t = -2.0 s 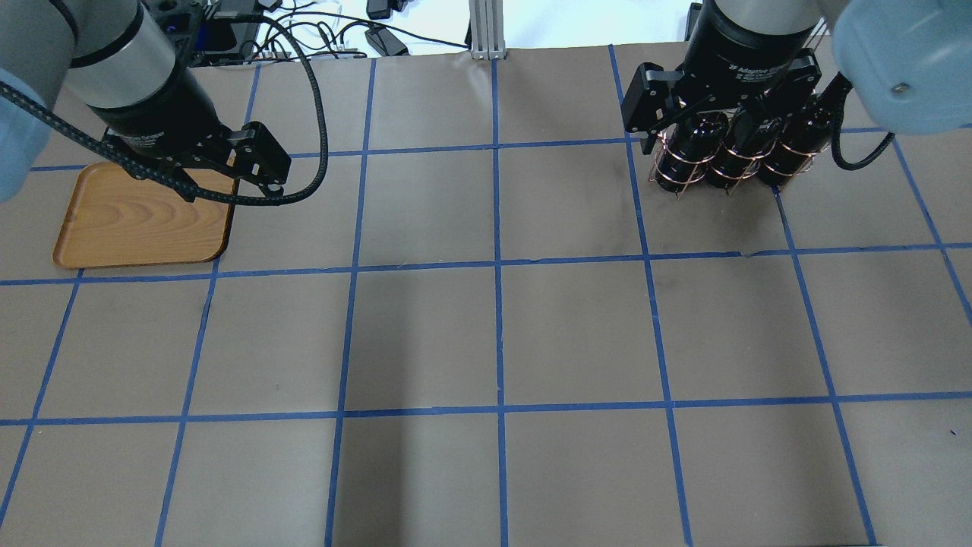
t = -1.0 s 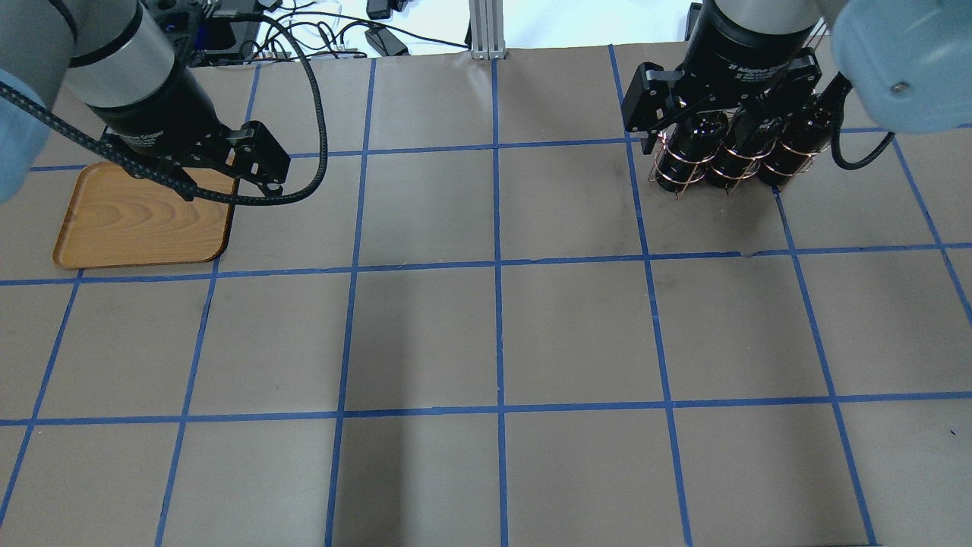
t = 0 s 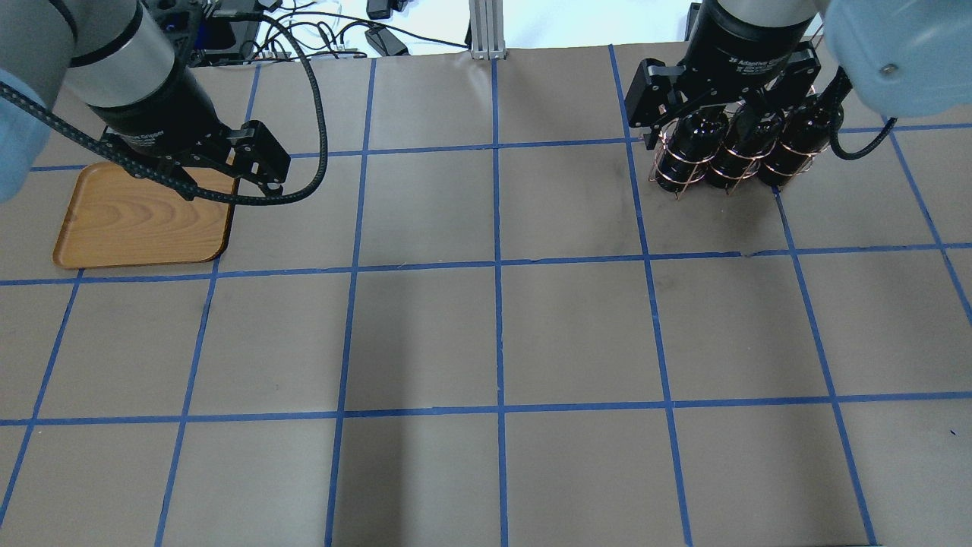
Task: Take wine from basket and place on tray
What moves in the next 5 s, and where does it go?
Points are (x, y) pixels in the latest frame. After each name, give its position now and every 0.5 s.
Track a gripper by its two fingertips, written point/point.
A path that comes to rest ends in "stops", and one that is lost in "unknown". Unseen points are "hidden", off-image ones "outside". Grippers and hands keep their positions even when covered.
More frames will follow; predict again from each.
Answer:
dark wine bottle: (753, 132) (753, 132) (753, 132) (753, 132) (753, 132) (768, 133) (786, 134) (803, 135) (732, 174) (630, 227) (527, 280)
robot's left gripper: (197, 193)/(275, 196) (197, 193)/(276, 196) (199, 193)/(277, 195) (200, 193)/(278, 195) (200, 193)/(278, 195) (200, 192)/(278, 195) (200, 192)/(278, 195) (198, 192)/(277, 194) (190, 189)/(269, 190) (175, 181)/(255, 181) (108, 180)/(190, 173)
robot's right gripper: (659, 116)/(744, 107) (738, 76)/(814, 64) (769, 79)/(834, 66) (769, 87)/(825, 77) (764, 94)/(815, 86) (773, 94)/(795, 91) (784, 68)/(808, 64) (834, 66)/(864, 61) (779, 147)/(811, 145) (627, 215)/(656, 214) (514, 253)/(540, 254)

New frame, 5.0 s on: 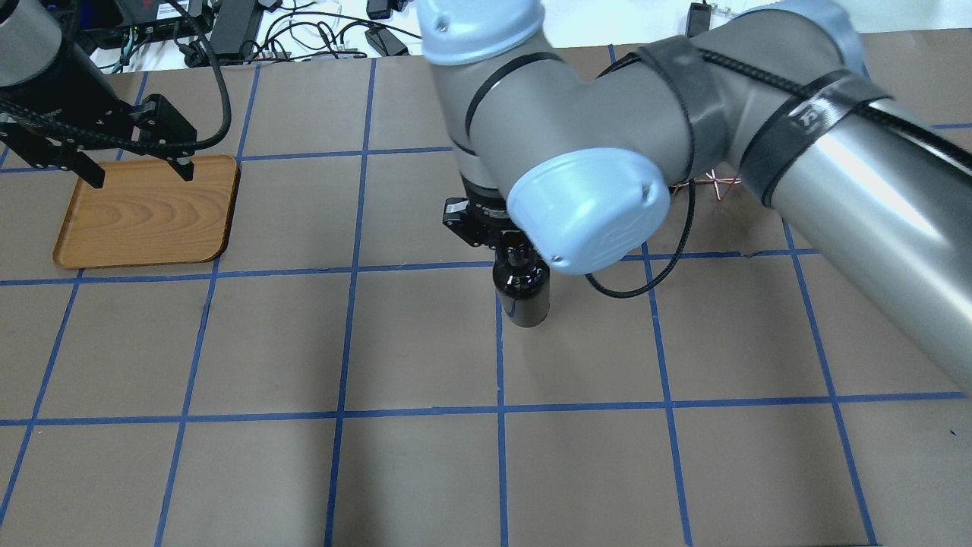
dark wine bottle: (521, 283) (497, 291) (480, 297) (476, 303) stops
robot's left gripper: (104, 180)/(187, 173) (77, 182)/(162, 176) (63, 183)/(148, 178) (66, 184)/(150, 179) (73, 185)/(157, 180) (77, 186)/(160, 181) (80, 188)/(163, 183) (111, 182)/(189, 175) (196, 180)/(273, 176) (297, 195)/(375, 193) (382, 206)/(457, 209)
robot's right gripper: (510, 255)/(536, 256) (470, 270)/(495, 272) (463, 276)/(487, 278) (462, 279)/(486, 282) (458, 283)/(482, 286) (456, 283)/(484, 287) (438, 272)/(506, 280) (485, 222)/(560, 222) (587, 168)/(667, 161) (687, 144)/(771, 131) (693, 143)/(777, 129)

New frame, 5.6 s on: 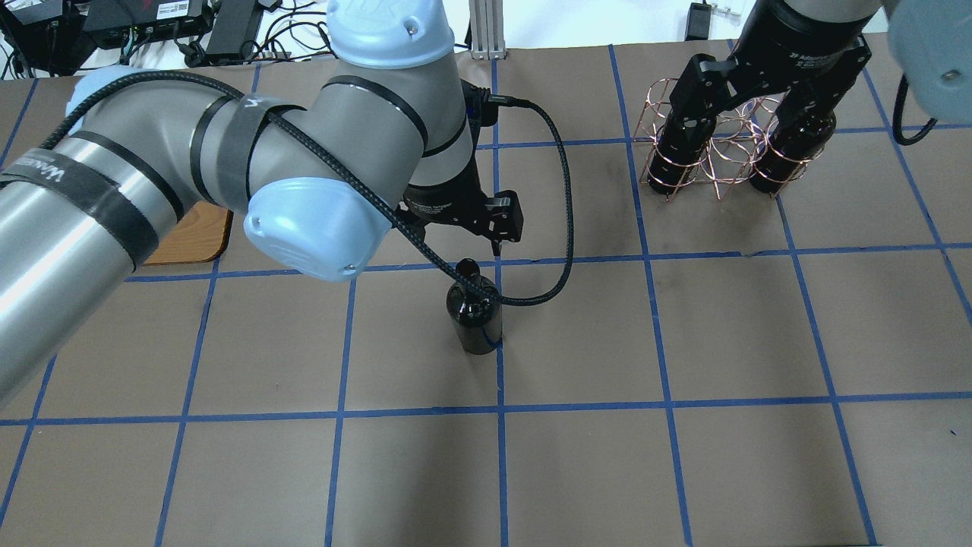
dark wine bottle: (474, 310) (474, 310) (474, 310) (437, 285) (362, 234) (286, 182) (194, 180) (114, 172) (110, 183) stops
robot's left gripper: (425, 242)/(494, 250) (433, 276)/(495, 286) (447, 283)/(485, 290) (453, 278)/(476, 282) (392, 202)/(416, 206) (243, 144)/(265, 145) (103, 142)/(126, 143) (49, 134)/(71, 135) (48, 148)/(68, 150) stops
robot's right gripper: (693, 131)/(779, 118) (695, 132)/(782, 121) (691, 141)/(780, 135) (692, 143)/(781, 137) (696, 143)/(785, 137) stops

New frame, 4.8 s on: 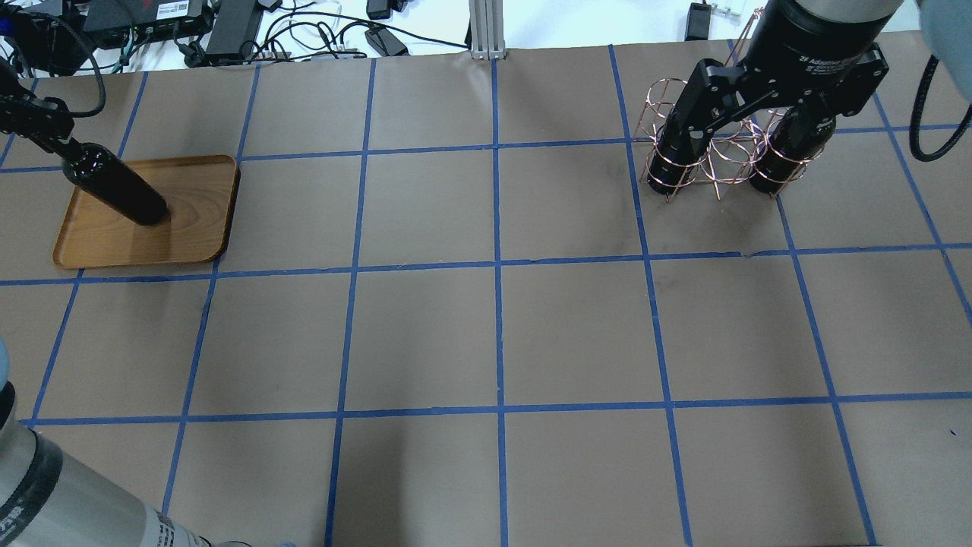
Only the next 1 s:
robot's left gripper: (53, 147)/(72, 148) (30, 136)/(78, 141) (72, 111)/(139, 106)

